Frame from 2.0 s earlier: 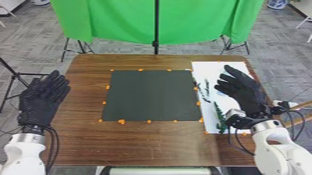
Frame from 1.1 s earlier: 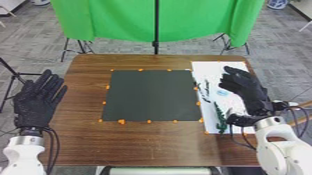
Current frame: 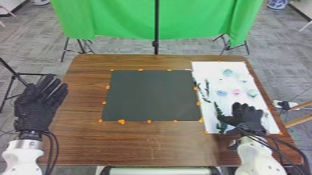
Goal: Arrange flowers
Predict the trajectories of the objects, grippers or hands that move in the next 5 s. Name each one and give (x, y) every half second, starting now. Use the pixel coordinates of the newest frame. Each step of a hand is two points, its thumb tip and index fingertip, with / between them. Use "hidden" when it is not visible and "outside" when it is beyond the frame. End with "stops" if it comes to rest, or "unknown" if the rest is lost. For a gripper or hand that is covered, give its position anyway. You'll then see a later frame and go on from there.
green leafy sprig: (220, 118) (219, 115) (221, 113) (230, 108) (216, 93) (181, 89) (161, 95) (141, 101) (129, 106) (129, 108) (127, 108)
left black-gloved robot hand: (31, 85)/(51, 75) (34, 86)/(53, 77) (36, 87)/(55, 78) (34, 88)/(53, 79) (32, 89)/(51, 80) (32, 89)/(50, 81) (31, 88)/(50, 80) (30, 87)/(49, 80) (26, 88)/(45, 80) (19, 91)/(38, 83) (19, 92)/(38, 83)
right black-gloved robot hand: (219, 118)/(235, 104) (215, 121)/(228, 106) (223, 120)/(231, 104) (226, 112)/(236, 100) (210, 97)/(218, 87) (178, 91)/(184, 80) (159, 95)/(164, 83) (140, 99)/(145, 85) (130, 102)/(135, 87) (133, 104)/(140, 90) (130, 109)/(137, 95)

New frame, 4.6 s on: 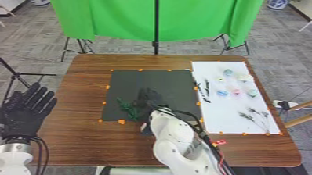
olive branching sprig with tufts: (255, 120) (255, 120) (255, 120) (255, 120) (255, 120) (255, 120) (255, 120) (255, 118) (230, 112) (191, 102) (157, 95)
left black-gloved robot hand: (17, 92)/(37, 84) (19, 92)/(39, 83) (21, 91)/(41, 83) (22, 91)/(42, 84) (22, 92)/(42, 85) (21, 96)/(41, 87) (18, 98)/(38, 89) (20, 102)/(40, 93) (27, 102)/(46, 94) (34, 101)/(53, 93) (42, 98)/(60, 90)
right black-gloved robot hand: (134, 104)/(141, 90) (129, 110)/(136, 96) (124, 116)/(130, 102) (122, 117)/(128, 103) (133, 111)/(140, 97) (199, 89)/(215, 76) (248, 110)/(265, 100) (256, 119)/(269, 109) (234, 111)/(246, 101) (194, 102)/(206, 92) (159, 95)/(170, 85)

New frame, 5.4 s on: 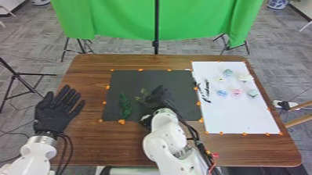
olive branching sprig with tufts: (149, 100) (145, 105) (145, 105) stops
dark forked sprig: (203, 90) (203, 90) (203, 90) (203, 90) (203, 90) (202, 90) (200, 91) (195, 93) (193, 94) (193, 97) (193, 101)
left black-gloved robot hand: (50, 92)/(67, 86) (51, 92)/(68, 86) (50, 93)/(67, 87) (49, 94)/(66, 88) (48, 96)/(65, 89) (44, 98)/(62, 91) (48, 99)/(63, 93) stops
right black-gloved robot hand: (146, 100)/(156, 90) (141, 106)/(151, 95) (142, 105)/(153, 93) (143, 103)/(155, 90) (153, 98)/(167, 86) (195, 87)/(207, 77) (195, 90)/(206, 78) (190, 91)/(195, 77) (188, 95)/(195, 83) (187, 100)/(193, 87) (186, 104)/(192, 89)

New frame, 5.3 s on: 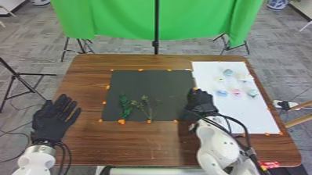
dark forked sprig: (193, 103) (189, 104) (185, 105) (181, 107) (171, 107) (174, 109) stops
left black-gloved robot hand: (48, 101)/(64, 95) (48, 101)/(64, 95) (48, 101)/(63, 95) (47, 101)/(63, 95) (47, 101)/(63, 95) (48, 102)/(63, 96) (49, 103)/(64, 97) (49, 102)/(63, 95) (48, 99)/(62, 91) (44, 100)/(59, 93) (40, 101)/(55, 94)
right black-gloved robot hand: (186, 106)/(191, 90) (183, 108)/(187, 92) (181, 109)/(183, 94) (178, 110)/(179, 96) (172, 111)/(173, 98) (175, 113)/(175, 99) (176, 114)/(179, 99) (191, 98)/(195, 80) (217, 92)/(220, 77) (202, 90)/(204, 76) (186, 88)/(188, 74)

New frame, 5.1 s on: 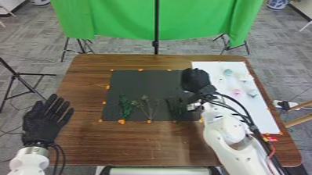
light blue flower: hidden (114, 97) hidden hidden hidden hidden (115, 104) stops
left black-gloved robot hand: (39, 102)/(55, 94) (44, 94)/(59, 88) (41, 93)/(58, 86) (41, 92)/(57, 84) (40, 90)/(56, 82) (40, 90)/(54, 82) (40, 92)/(55, 84) (41, 95)/(56, 86) (41, 96)/(56, 88) stops
right black-gloved robot hand: (183, 87)/(185, 73) (107, 94)/(101, 80) (105, 101)/(98, 87) (105, 102)/(97, 88) (106, 103)/(97, 90) (107, 105)/(100, 93) (112, 94)/(111, 78) (169, 82)/(173, 64) (211, 82)/(216, 66) (220, 88)/(225, 74) (217, 89)/(222, 76)

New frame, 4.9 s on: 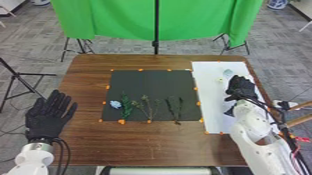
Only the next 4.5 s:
pink flower: hidden hidden (138, 71) (125, 83) hidden hidden hidden hidden hidden (128, 89)
left black-gloved robot hand: (40, 98)/(56, 90) (43, 97)/(59, 90) (46, 96)/(61, 88) (51, 90)/(66, 83) (51, 87)/(67, 80) (51, 88)/(66, 80) (50, 88)/(65, 81) (49, 90)/(64, 82) (48, 93)/(64, 85) (47, 99)/(63, 91)
right black-gloved robot hand: (227, 92)/(233, 79) (177, 78)/(178, 63) (134, 69)/(132, 53) (121, 82)/(117, 68) (114, 86)/(109, 72) (118, 87)/(113, 74) (120, 88)/(116, 75) (121, 88)/(118, 76) (131, 82)/(130, 68) (150, 63)/(156, 46)

